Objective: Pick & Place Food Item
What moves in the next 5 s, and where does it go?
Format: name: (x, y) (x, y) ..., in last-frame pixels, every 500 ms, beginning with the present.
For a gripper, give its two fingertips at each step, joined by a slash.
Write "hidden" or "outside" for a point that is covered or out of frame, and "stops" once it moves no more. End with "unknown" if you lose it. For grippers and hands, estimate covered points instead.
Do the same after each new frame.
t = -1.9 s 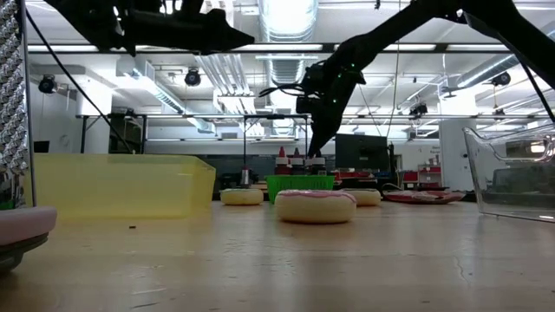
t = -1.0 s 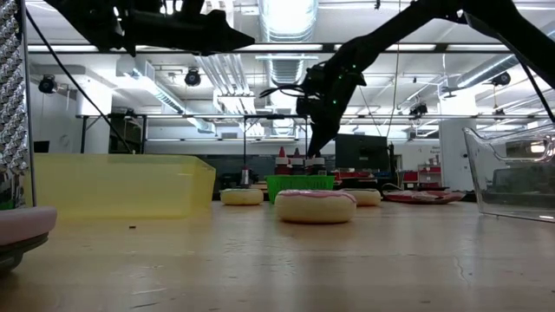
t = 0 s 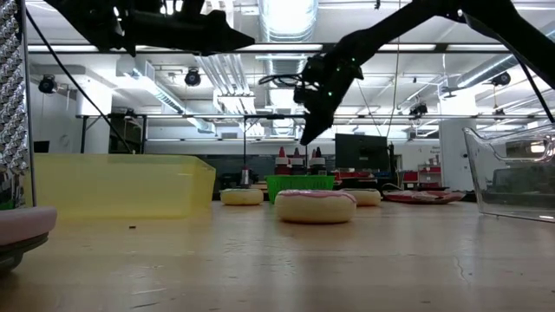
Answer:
robot's left gripper: (247, 43)/(255, 42) (233, 44)/(240, 44) (217, 50)/(222, 49) (197, 53)/(201, 51) (183, 50)/(181, 45) (179, 79)/(179, 78) (174, 99)/(175, 102) (175, 100)/(171, 98) (173, 93)/(160, 83) (172, 101)/(162, 92) (173, 102)/(164, 96)
robot's right gripper: (300, 143)/(302, 144) (283, 108)/(284, 114) (269, 71)/(268, 77) (311, 36)/(309, 41) (310, 63)/(308, 66) (306, 78)/(310, 78) (310, 83)/(315, 84) (309, 92)/(312, 94) (311, 107)/(311, 109) (349, 128)/(347, 131) (360, 163)/(358, 165)

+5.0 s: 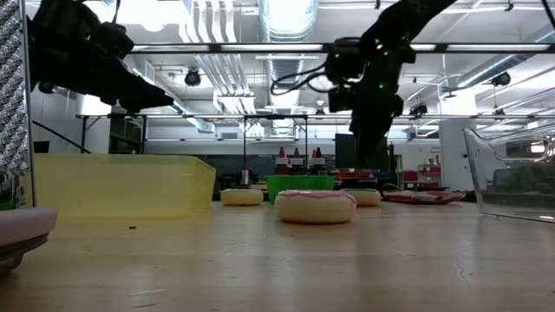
plain toy donut: (360, 198) (360, 198) (360, 198) (360, 198) (360, 197) (343, 181) (364, 151) (385, 122) (445, 95) (491, 121) (537, 146)
robot's right gripper: (360, 163)/(358, 165) (361, 179)/(358, 181) (357, 187)/(355, 186) (359, 192)/(357, 191) (359, 196)/(358, 196) (344, 178)/(344, 178) (338, 134)/(338, 135) (381, 118)/(381, 118) (458, 83)/(458, 83) outside outside

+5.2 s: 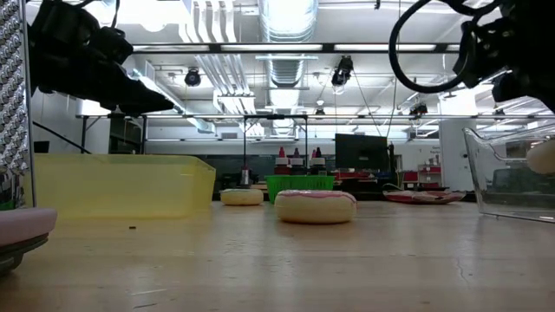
plain toy donut: (553, 156) (553, 180) (553, 193) (553, 202) stops
robot's left gripper: (173, 106)/(163, 101) (173, 107)/(163, 101) (173, 107)/(163, 101) (173, 106)/(163, 101) (177, 74)/(166, 61) (157, 80)/(148, 67) (126, 98)/(114, 76) (41, 105)/(12, 68) outside outside outside
robot's right gripper: outside outside outside outside (517, 135)/(508, 135) (418, 64)/(412, 68) (380, 64)/(374, 68) (381, 63)/(375, 67) (385, 67)/(378, 70) (387, 69)/(381, 72) (389, 70)/(382, 73)

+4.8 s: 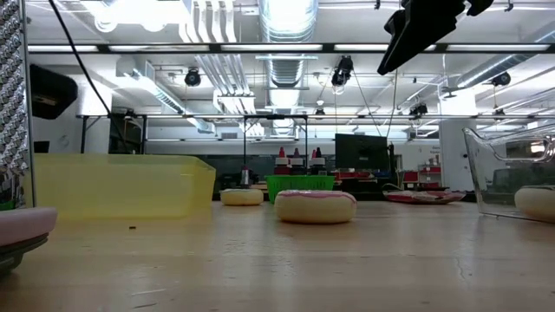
dark bottle with pointed cap: hidden hidden hidden hidden hidden (19, 141) (57, 113) (103, 77) (169, 49) (226, 67) (255, 92)
robot's left gripper: outside outside outside outside outside (11, 158)/outside (77, 128)/(61, 132) (114, 94)/(102, 98) (178, 56)/(173, 59) (232, 78)/(230, 81) (258, 101)/(257, 104)
robot's right gripper: (389, 70)/(382, 73) (389, 70)/(382, 73) (390, 71)/(383, 74) (390, 71)/(384, 74) (390, 71)/(383, 74) (388, 70)/(381, 73) (383, 67)/(377, 71) (381, 65)/(374, 69) (357, 55)/(350, 57) (321, 47)/(319, 47) (312, 57)/(312, 60)

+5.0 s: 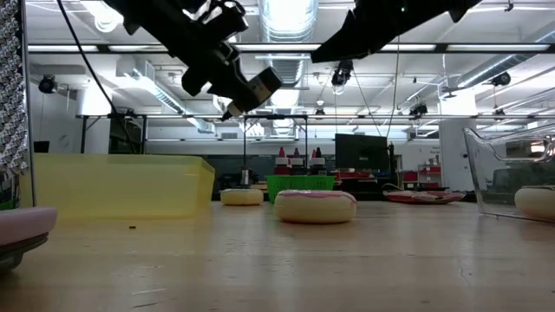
dark bottle with pointed cap: (255, 92) (266, 91) (268, 93) (269, 96) (270, 96) (270, 96) (270, 95) (268, 90) (259, 79) (262, 78) (267, 79)
robot's left gripper: (258, 101)/(257, 104) (269, 99)/(268, 102) (274, 102)/(273, 105) (273, 104)/(272, 107) (273, 105)/(272, 107) (273, 104)/(273, 107) (273, 103)/(273, 106) (272, 96)/(270, 100) (264, 82)/(262, 85) (262, 78)/(259, 81) (262, 67)/(254, 69)
robot's right gripper: (312, 57)/(312, 60) (309, 63)/(310, 65) (282, 81)/(282, 81) (280, 83)/(279, 83) (281, 86)/(281, 86) (279, 84)/(279, 84) (278, 85)/(279, 85) (277, 84)/(278, 84) (275, 79)/(277, 80) (273, 77)/(275, 78) (277, 86)/(278, 86)

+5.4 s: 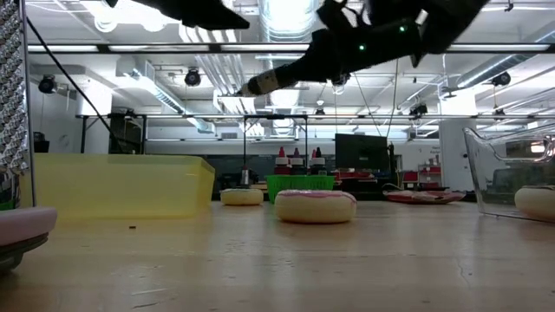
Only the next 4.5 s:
robot's left gripper: (250, 28)/(243, 25) (240, 9)/(239, 1) outside outside outside outside outside outside outside outside
robot's right gripper: (277, 76)/(281, 77) (301, 33)/(304, 37) outside outside outside outside outside outside stops

